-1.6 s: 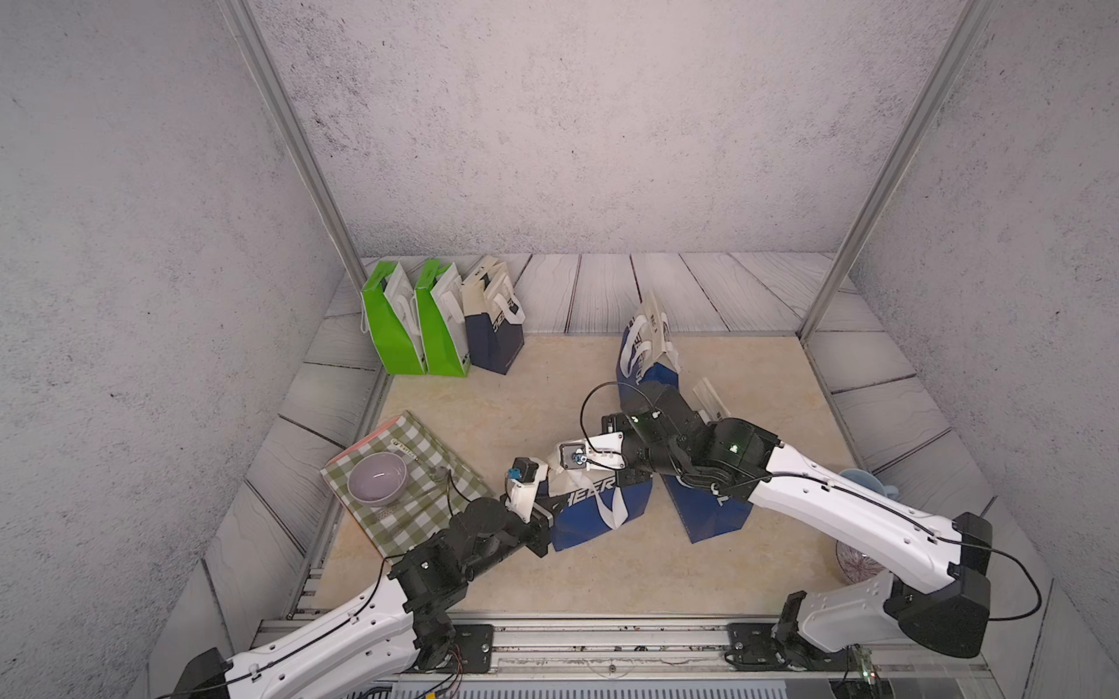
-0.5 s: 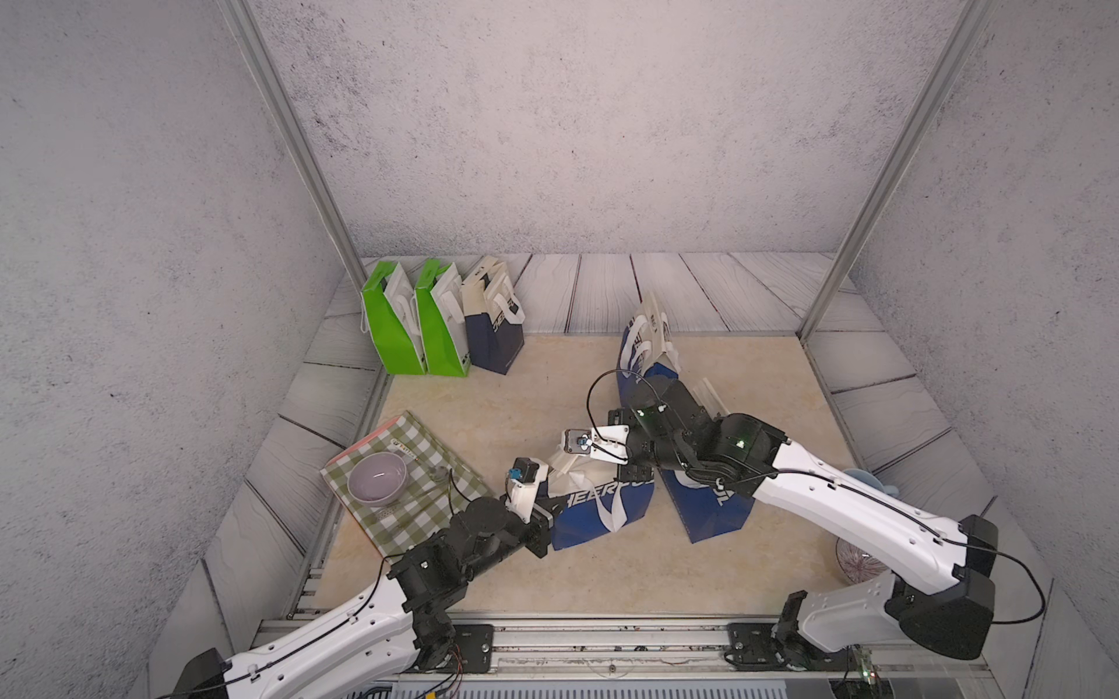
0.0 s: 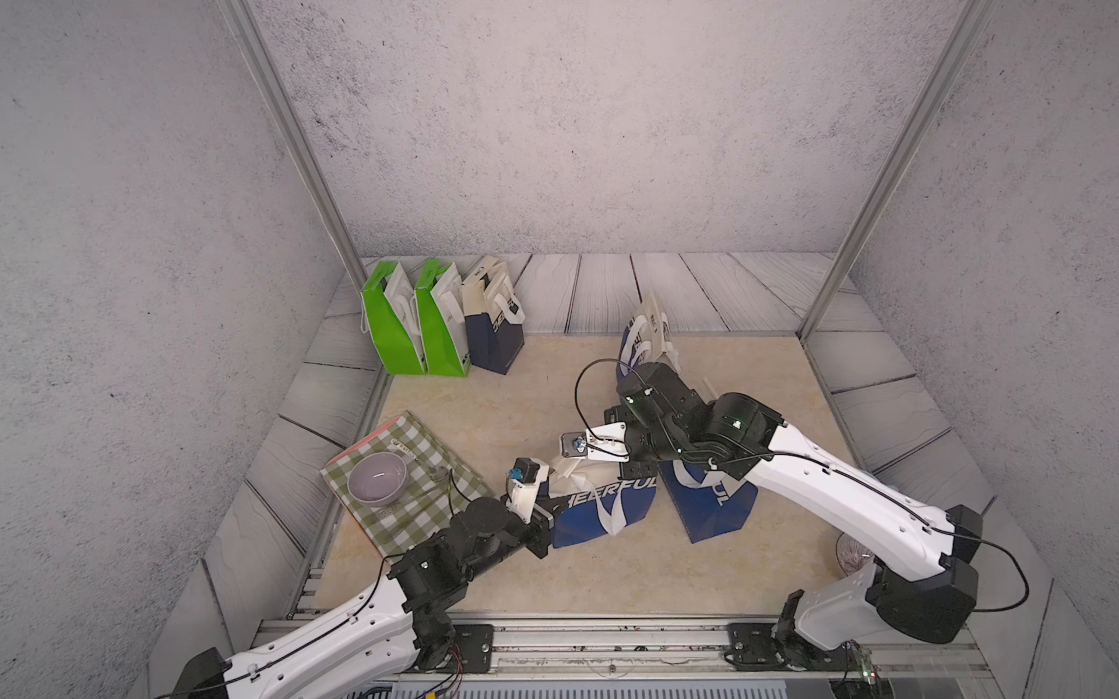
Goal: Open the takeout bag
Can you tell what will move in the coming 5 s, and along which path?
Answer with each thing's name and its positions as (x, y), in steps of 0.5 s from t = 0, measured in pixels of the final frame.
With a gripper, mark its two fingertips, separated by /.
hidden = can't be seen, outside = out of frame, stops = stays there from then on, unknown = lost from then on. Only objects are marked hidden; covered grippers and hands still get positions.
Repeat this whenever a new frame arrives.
robot's right gripper: (596, 445)/(596, 445) (598, 444)/(598, 443) (597, 452)/(596, 439) (608, 453)/(609, 433) (609, 460)/(611, 440) (604, 468)/(606, 447) (605, 455)/(608, 439) (606, 448)/(606, 443) (603, 451)/(605, 442) (603, 444)/(603, 443) (607, 440)/(607, 440)

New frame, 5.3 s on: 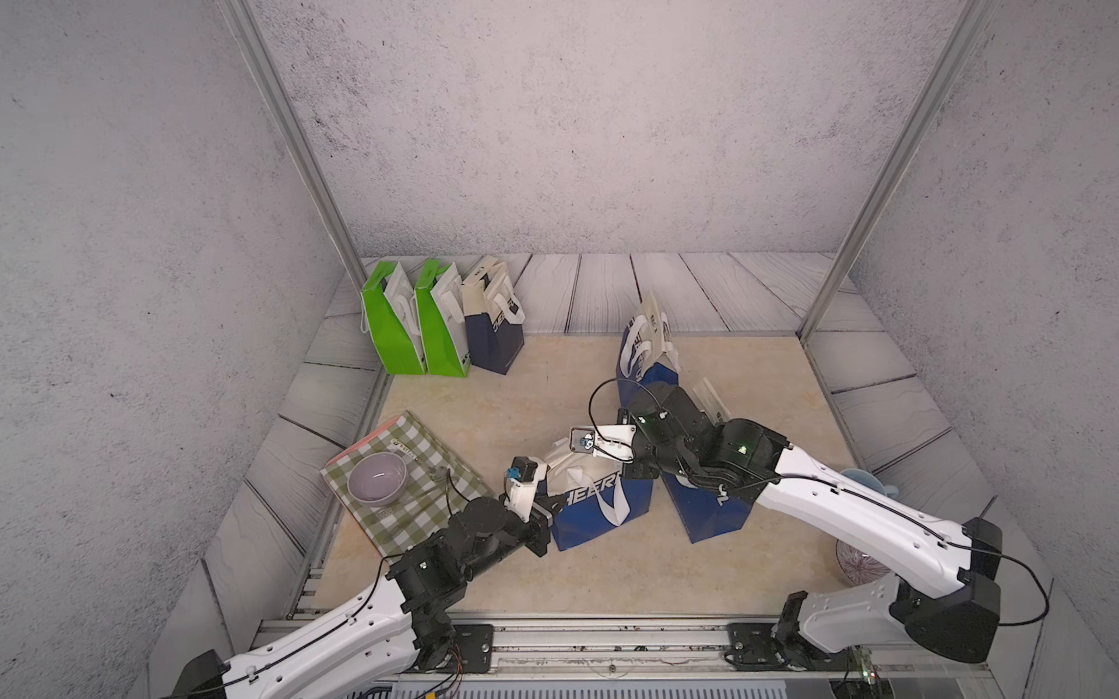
blue and beige takeout bag: (596, 489) (594, 486) (600, 484) (595, 481) (600, 476) (576, 443) (506, 400) (485, 372) (490, 370) (503, 375) (482, 372)
robot's left gripper: (564, 497)/(565, 498) (564, 498)/(565, 498) (564, 500)/(565, 501) (552, 492)/(573, 505) (570, 471)/(576, 475) (553, 436)/(554, 437) (495, 378)/(496, 378) (462, 347)/(463, 348) (483, 351)/(484, 351) (481, 354)/(482, 354) (449, 365)/(459, 366)
robot's right gripper: (607, 432)/(607, 432) (608, 419)/(608, 419) (608, 411)/(608, 411) (605, 422)/(611, 393) (632, 434)/(643, 404) (634, 439)/(645, 411) stops

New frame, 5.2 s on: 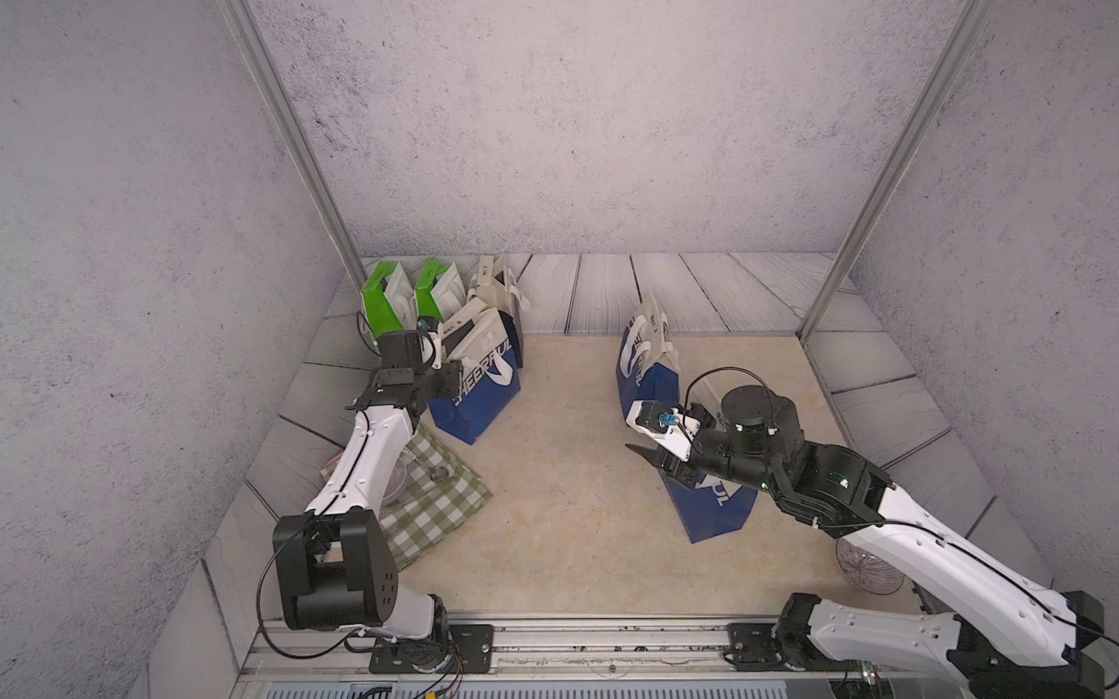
blue and beige takeout bag: (706, 465) (706, 465) (706, 465) (704, 464) (647, 484) (615, 492) (601, 495) (604, 497) (608, 496) (608, 492) (608, 487)
robot's left gripper: (435, 368)/(462, 369) (429, 374)/(463, 377) (503, 444)/(522, 448) (505, 452)/(522, 457) (535, 468)/(551, 475) (538, 475)/(556, 486) (553, 488)/(569, 497) (570, 501)/(580, 510) (581, 508)/(582, 509) (580, 502)/(580, 502) (581, 498)/(582, 499)
robot's right gripper: (628, 444)/(638, 417) (632, 427)/(647, 405) (704, 399)/(732, 391) (710, 422)/(713, 422) (650, 439)/(651, 438) (589, 466)/(590, 465) (587, 471)/(589, 462) (604, 465)/(611, 438) (611, 482)/(618, 452) (583, 491)/(587, 465) (575, 475)/(579, 455)

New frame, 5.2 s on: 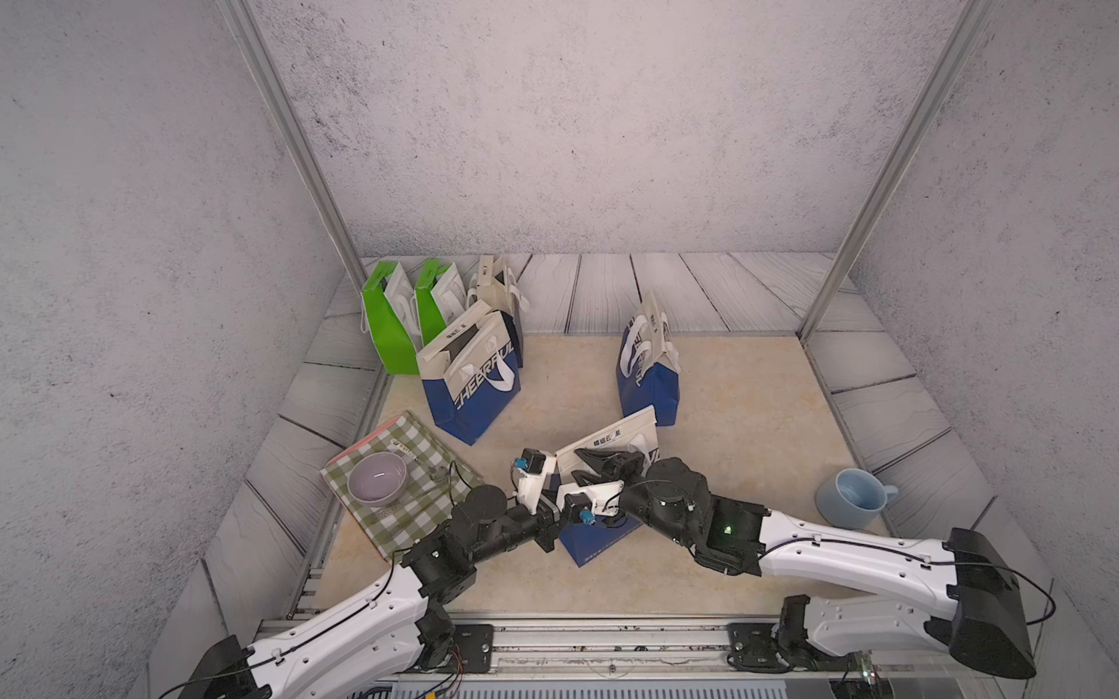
robot's right gripper: (574, 471)/(577, 452) (570, 462)/(573, 448) (572, 454)/(572, 453) (574, 453)/(575, 453) (577, 446)/(577, 446) (580, 441)/(580, 441) (586, 436)/(586, 436) stops

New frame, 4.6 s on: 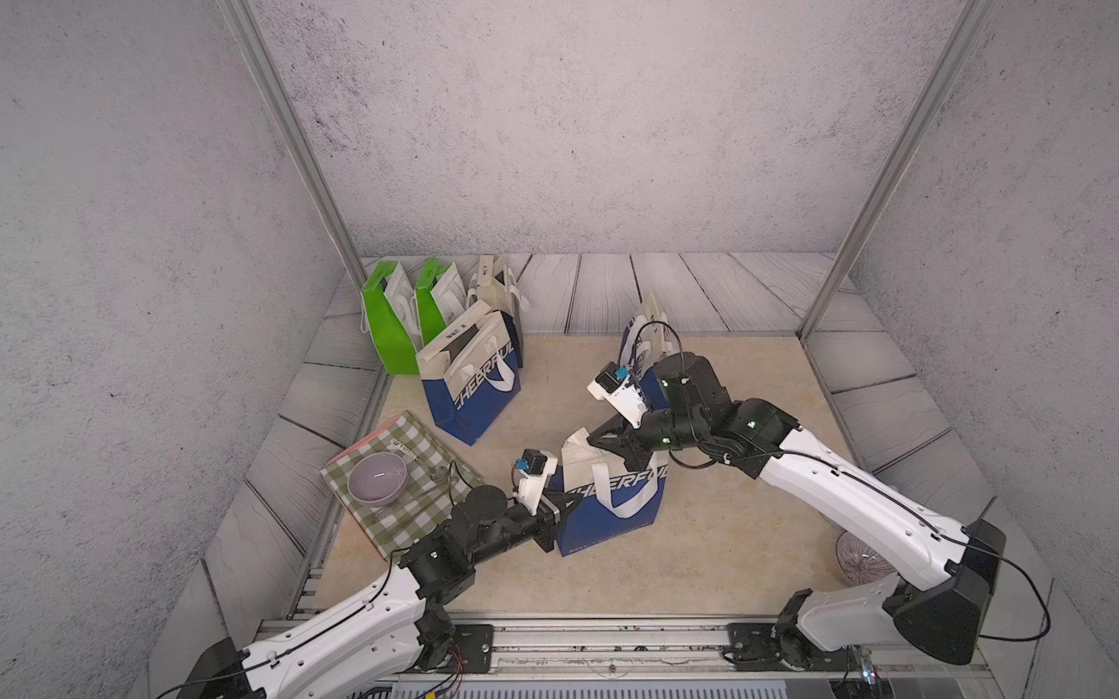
robot's right gripper: (590, 438)/(590, 438) (592, 430)/(592, 430) (598, 441)/(600, 435) (593, 502)/(595, 467) (577, 491)/(580, 461) (574, 476)/(577, 452) (575, 456)/(576, 450) (576, 450)/(576, 450) (583, 443)/(583, 443) (588, 438)/(588, 437) (586, 434)/(586, 433)

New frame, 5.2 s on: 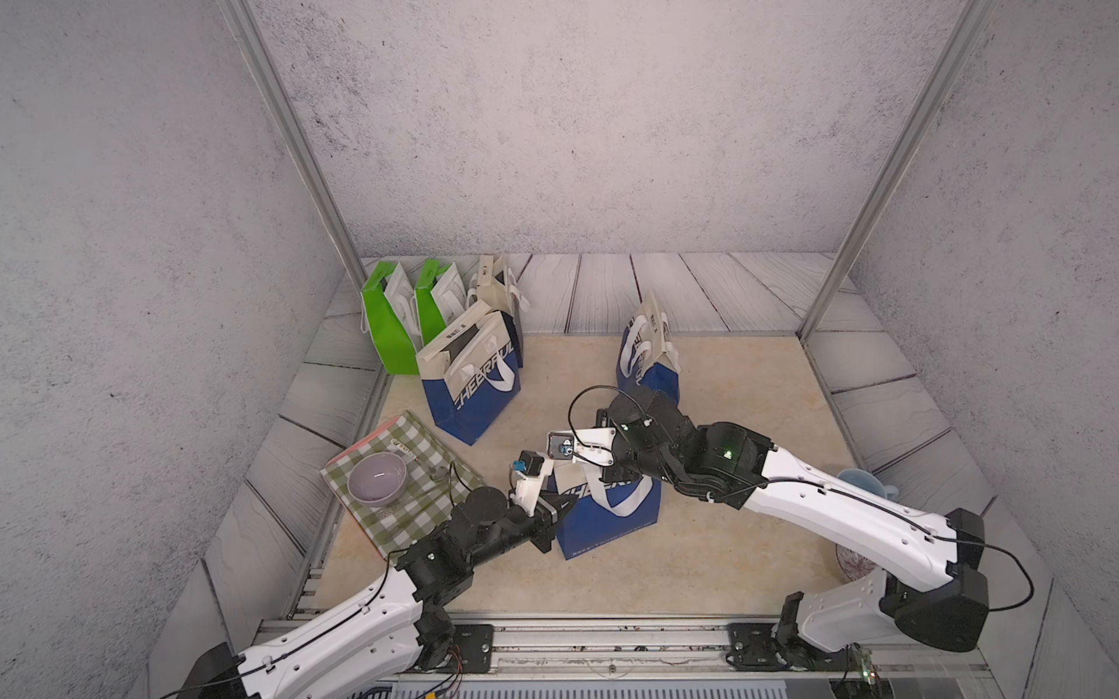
robot's right gripper: (585, 432)/(585, 432) (585, 431)/(585, 431) (586, 432)/(586, 432) (584, 437)/(584, 436) (581, 446)/(581, 435) (585, 445)/(585, 441) (591, 443)/(591, 442) (590, 445)/(590, 445) (587, 439)/(587, 439) (593, 448)/(592, 441) (601, 449)/(600, 440)

